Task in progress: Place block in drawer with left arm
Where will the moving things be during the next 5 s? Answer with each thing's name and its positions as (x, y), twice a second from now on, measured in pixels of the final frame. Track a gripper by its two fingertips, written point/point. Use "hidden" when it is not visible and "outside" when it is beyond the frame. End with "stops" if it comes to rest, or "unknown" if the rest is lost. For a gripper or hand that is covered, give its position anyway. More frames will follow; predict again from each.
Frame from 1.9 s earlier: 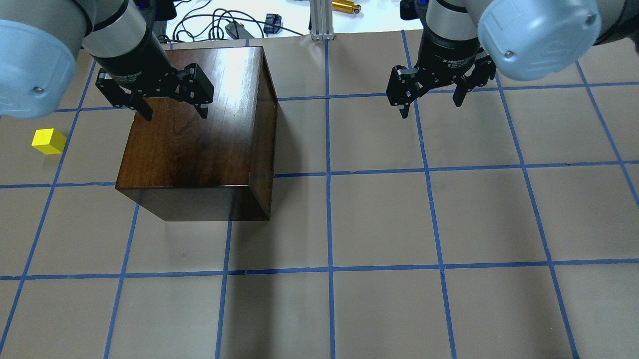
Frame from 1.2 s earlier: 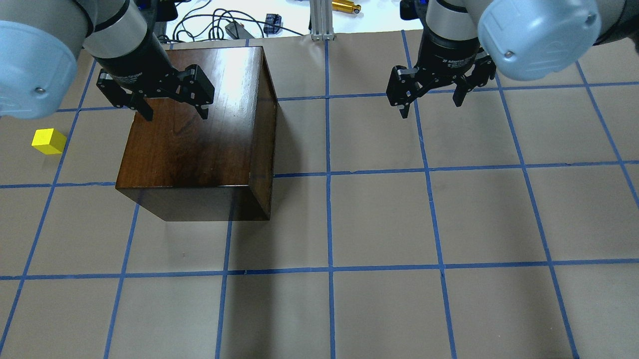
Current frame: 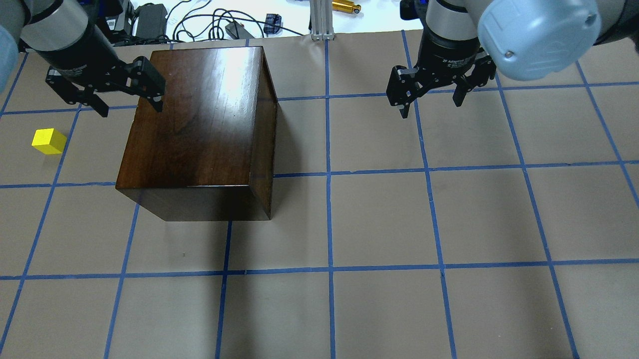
wooden drawer with pale interior: hidden hidden hidden hidden hidden hidden hidden (168, 132) (150, 133) (137, 135) (129, 136)
robot's left gripper: (107, 113)/(157, 109) (55, 130)/(97, 125) (72, 143)/(103, 134) (94, 147)/(122, 137) (111, 147)/(137, 137) (117, 147)/(142, 137) (117, 146)/(142, 137) (105, 147)/(129, 139) (82, 155)/(106, 146) (67, 160)/(90, 151) (55, 166)/(79, 157)

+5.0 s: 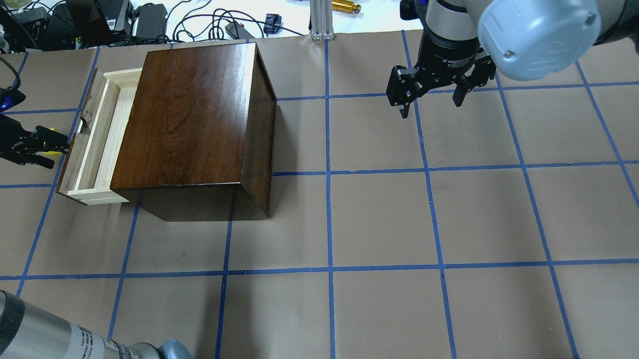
robot's left gripper: (55, 166)/(79, 156) (52, 167)/(76, 158) (48, 165)/(73, 155) (33, 153)/(60, 143) (8, 145)/(38, 134) outside/(14, 138) (42, 129)/(92, 119) (127, 111)/(179, 108) (145, 108)/(196, 107) (144, 108)/(196, 107) (128, 102)/(178, 103)

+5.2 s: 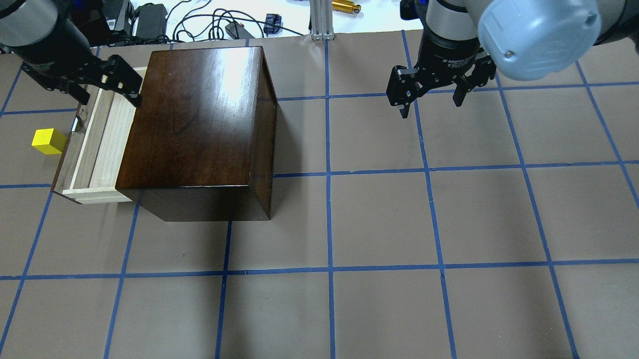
robot's left gripper: (91, 100)/(139, 103) (11, 108)/(53, 114) outside/(21, 121) (10, 102)/(22, 129) (26, 114)/(26, 143) (33, 122)/(29, 150) (41, 125)/(36, 153) (50, 129)/(44, 156) (53, 131)/(48, 158) (56, 135)/(51, 155) (55, 137)/(52, 153)

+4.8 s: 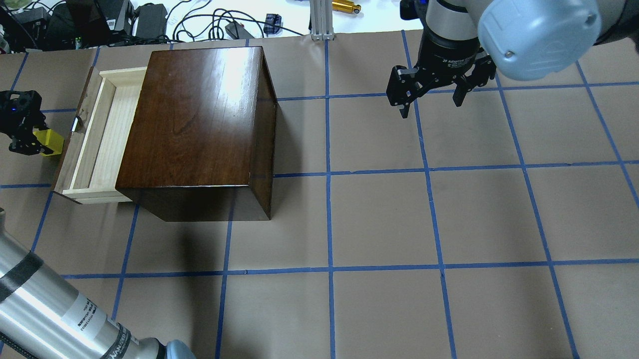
yellow block: (48, 142) (48, 142) (45, 138) (23, 124) (17, 102) (71, 107) (108, 123) (117, 129) stops
robot's left gripper: (55, 137)/(52, 153) (55, 137)/(52, 152) (54, 135)/(51, 151) (29, 119)/(26, 136) (17, 93)/(11, 114) (77, 100)/(72, 119) (118, 115)/(113, 134) (108, 99)/(100, 133) (73, 91)/(72, 129) (68, 92)/(92, 121) (116, 93)/(160, 105)

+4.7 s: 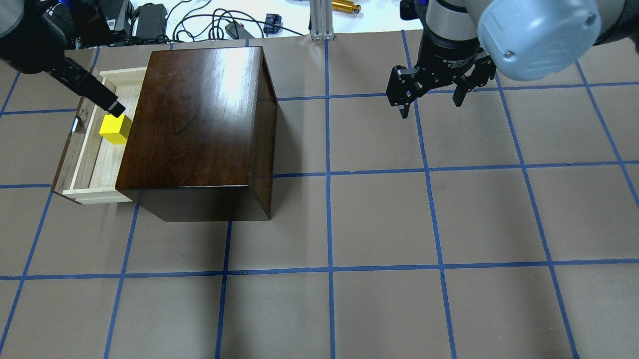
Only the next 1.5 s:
robot's left gripper: (85, 89)/(118, 113) (127, 98)/(176, 105) (145, 107)/(198, 105) (147, 107)/(200, 104)

